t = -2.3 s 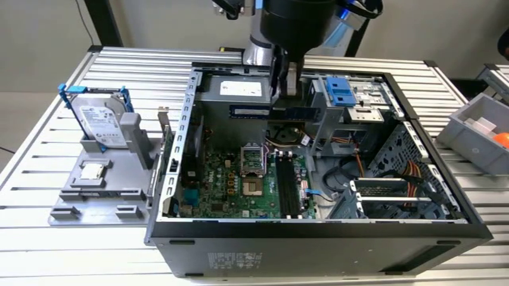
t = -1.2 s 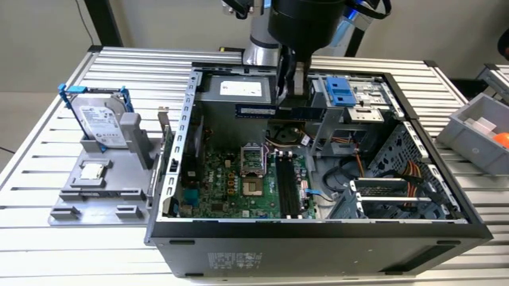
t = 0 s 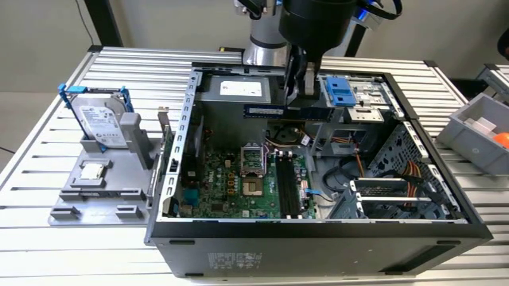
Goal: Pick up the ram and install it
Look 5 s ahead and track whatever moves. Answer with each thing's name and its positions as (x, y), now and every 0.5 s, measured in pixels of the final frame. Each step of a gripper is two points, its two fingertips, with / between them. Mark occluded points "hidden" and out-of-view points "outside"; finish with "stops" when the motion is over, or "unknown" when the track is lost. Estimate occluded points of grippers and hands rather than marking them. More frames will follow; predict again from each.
RAM stick: (289, 113) (292, 113) (296, 113) (300, 113) (304, 113) (307, 113) (309, 113) stops
gripper: (288, 116)/(288, 116) (292, 116)/(292, 116) (296, 116)/(296, 116) (300, 116)/(300, 116) (304, 116)/(304, 116) (307, 116)/(307, 116) stops

